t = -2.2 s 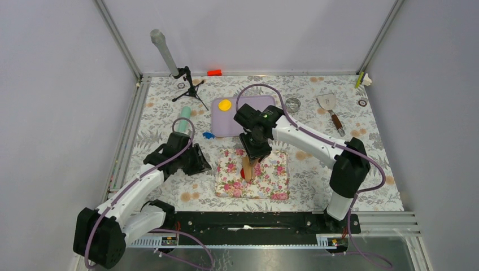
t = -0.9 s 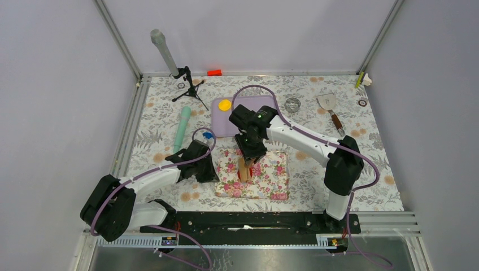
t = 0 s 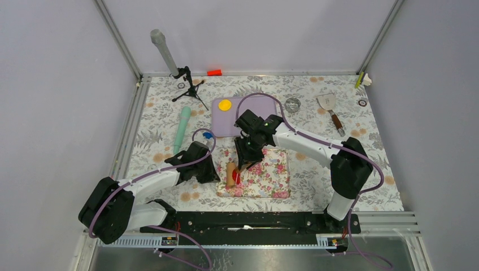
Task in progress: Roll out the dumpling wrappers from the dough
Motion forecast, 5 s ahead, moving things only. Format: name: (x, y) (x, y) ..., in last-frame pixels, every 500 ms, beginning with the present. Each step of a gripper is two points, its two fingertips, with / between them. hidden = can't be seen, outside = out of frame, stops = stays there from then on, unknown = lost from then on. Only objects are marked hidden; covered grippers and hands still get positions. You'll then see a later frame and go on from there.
wooden dough roller: (236, 171) (245, 171) (248, 171) (249, 172) (247, 173) (242, 172) (250, 171) (249, 169) (242, 168) (228, 165) (238, 166)
red dough: (235, 175) (245, 177) (240, 177) (239, 178) (237, 178) (235, 176) (239, 174) (236, 172) (231, 172) (223, 168) (231, 169)
robot's right gripper: (241, 169)/(247, 168) (254, 168)/(260, 167) (254, 169)/(260, 168) (255, 172)/(261, 171) (253, 171)/(259, 171) (249, 171)/(255, 171) (260, 172)/(266, 172) (256, 168)/(262, 169) (247, 167)/(253, 167) (235, 166)/(241, 166) (241, 167)/(247, 167)

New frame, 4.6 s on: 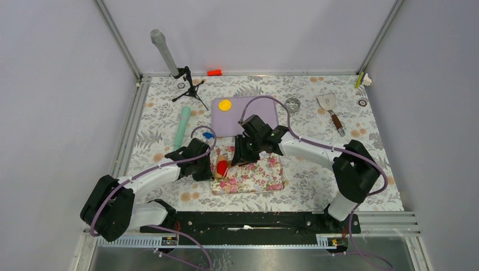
wooden dough roller: (228, 165) (241, 166) (253, 168) (262, 168) (258, 164) (252, 162) (257, 164) (255, 168) (249, 172) stops
red dough: (222, 167) (235, 169) (248, 171) (259, 170) (258, 170) (255, 169) (256, 170) (251, 173) (244, 177) stops
robot's right gripper: (235, 166)/(241, 166) (243, 165)/(249, 165) (263, 164)/(270, 164) (271, 164)/(277, 164) (262, 160)/(269, 160) (256, 159)/(263, 159) (263, 161)/(270, 161) (258, 163)/(264, 162) (254, 173)/(260, 172) (257, 173)/(263, 173) (260, 174)/(266, 173)

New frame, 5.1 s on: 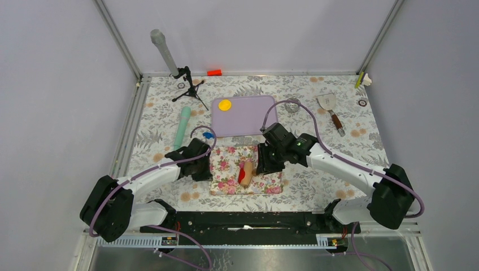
wooden dough roller: (252, 173) (243, 171) (245, 171) (251, 173) (248, 171) (243, 169) (244, 169) (251, 172) (242, 169) (256, 172) (249, 169)
robot's right gripper: (257, 173)/(264, 172) (245, 170)/(251, 170) (253, 173)/(259, 173) (261, 175)/(267, 175) (255, 173)/(261, 173) (249, 171)/(255, 171) (254, 173)/(259, 173) (259, 174)/(265, 174) (249, 170)/(255, 170) (268, 174)/(274, 175) (258, 171)/(264, 171)

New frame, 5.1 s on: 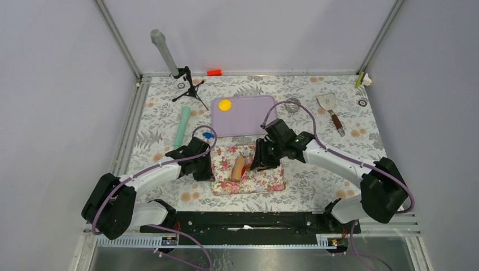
wooden dough roller: (245, 168) (251, 170) (244, 168) (245, 169) (254, 172) (249, 171) (241, 169) (241, 169) (252, 170) (264, 172) (265, 169)
red dough: (242, 171) (240, 172) (239, 171) (239, 171) (243, 173) (239, 172) (235, 171) (238, 172) (248, 173) (260, 174) (263, 172)
robot's right gripper: (253, 170)/(259, 170) (259, 172)/(265, 172) (261, 172)/(267, 172) (249, 170)/(255, 170) (264, 174)/(270, 175) (253, 172)/(259, 172) (250, 171)/(255, 171) (247, 169)/(253, 170) (259, 172)/(265, 172) (273, 170)/(280, 169) (272, 166)/(278, 165)

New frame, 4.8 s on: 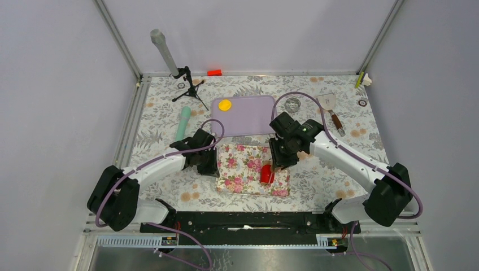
wooden dough roller: (269, 172) (258, 163) (250, 163) (245, 163) (247, 164) (249, 165) (250, 165) stops
red dough: (266, 174) (255, 170) (247, 169) stops
robot's left gripper: (218, 175)/(219, 175) (217, 175)/(220, 175) (212, 164)/(219, 164) (223, 160)/(227, 160) (239, 161)/(241, 161) (239, 161)/(239, 161) (240, 164)/(241, 164) (240, 167)/(240, 167) (237, 168)/(237, 168) (230, 171)/(230, 171) (239, 164)/(239, 164)
robot's right gripper: (274, 169)/(281, 168) (264, 161)/(270, 160) (252, 160)/(258, 159) (252, 163)/(257, 162) (254, 163)/(259, 163) (257, 165)/(263, 165) stops

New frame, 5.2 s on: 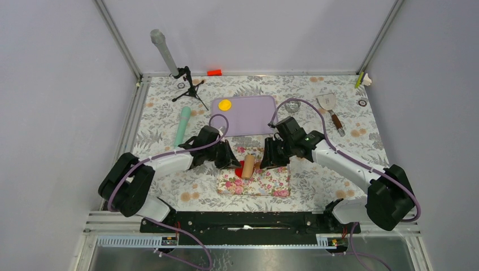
wooden dough roller: (254, 166) (263, 169) (269, 171) (256, 162) (252, 161) (247, 157) (254, 152) (252, 159) (247, 158) (249, 162) (250, 165)
robot's left gripper: (241, 166)/(241, 166) (241, 166)/(241, 166) (240, 160)/(241, 159) (218, 165)/(222, 163) (219, 169)/(219, 169) stops
robot's right gripper: (262, 167)/(267, 167) (268, 170)/(274, 170) (275, 171)/(282, 171) (261, 160)/(267, 161) (257, 162)/(263, 164) (251, 158)/(256, 161) (259, 154)/(265, 157) (259, 165)/(265, 168) (252, 161)/(257, 164) (251, 158)/(257, 158) (256, 168)/(262, 167)

